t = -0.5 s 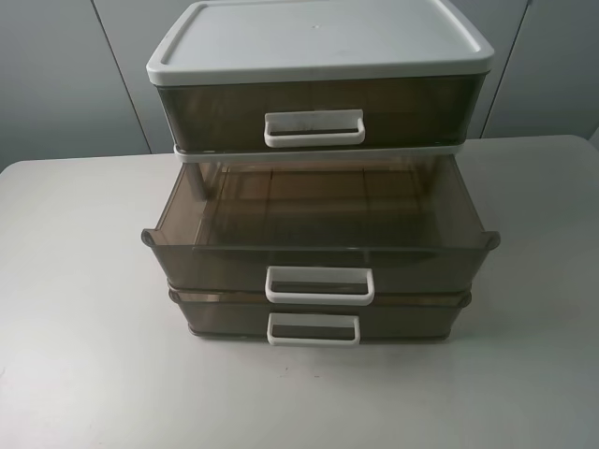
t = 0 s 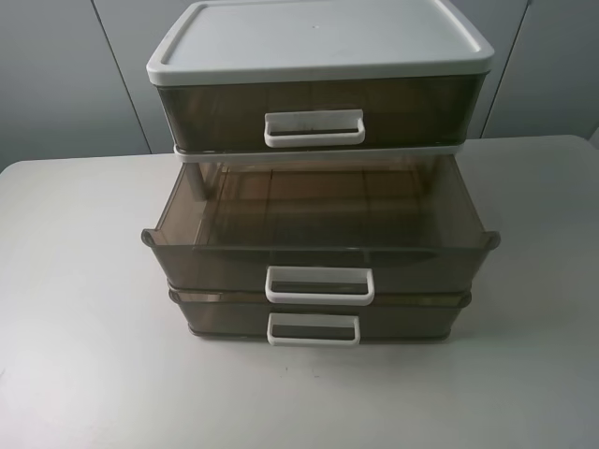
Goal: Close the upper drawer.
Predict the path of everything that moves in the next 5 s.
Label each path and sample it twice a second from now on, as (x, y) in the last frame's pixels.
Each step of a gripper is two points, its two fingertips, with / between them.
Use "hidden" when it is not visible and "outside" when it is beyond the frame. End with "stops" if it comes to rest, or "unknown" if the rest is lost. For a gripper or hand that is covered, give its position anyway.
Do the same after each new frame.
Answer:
translucent brown drawer with white handle: (320, 223) (320, 223) (320, 223) (320, 223) (320, 223) (320, 223) (320, 223) (321, 219) (323, 206) (320, 193) (320, 182)
black robot gripper: outside outside outside (537, 205)/(531, 171) (382, 277)/(370, 246) (227, 349)/(210, 321) (216, 340)/(204, 308) (226, 308)/(217, 277) (224, 269)/(218, 245) (219, 242)/(213, 217) (232, 222)/(227, 200)

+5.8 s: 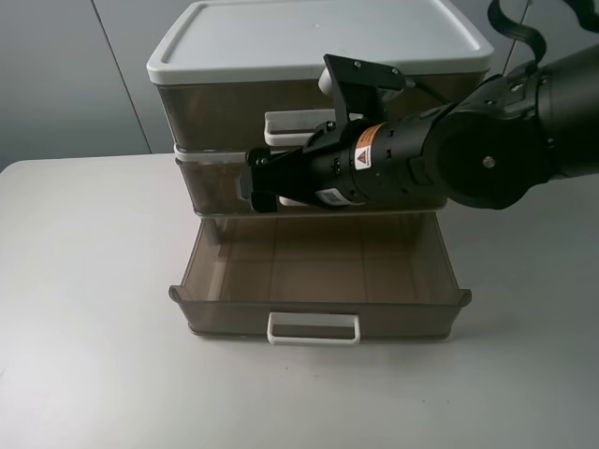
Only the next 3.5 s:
black robot gripper: (242, 198)/(239, 181) (258, 190)/(254, 170) (325, 179)/(320, 161) (435, 178)/(430, 161) outside outside outside outside

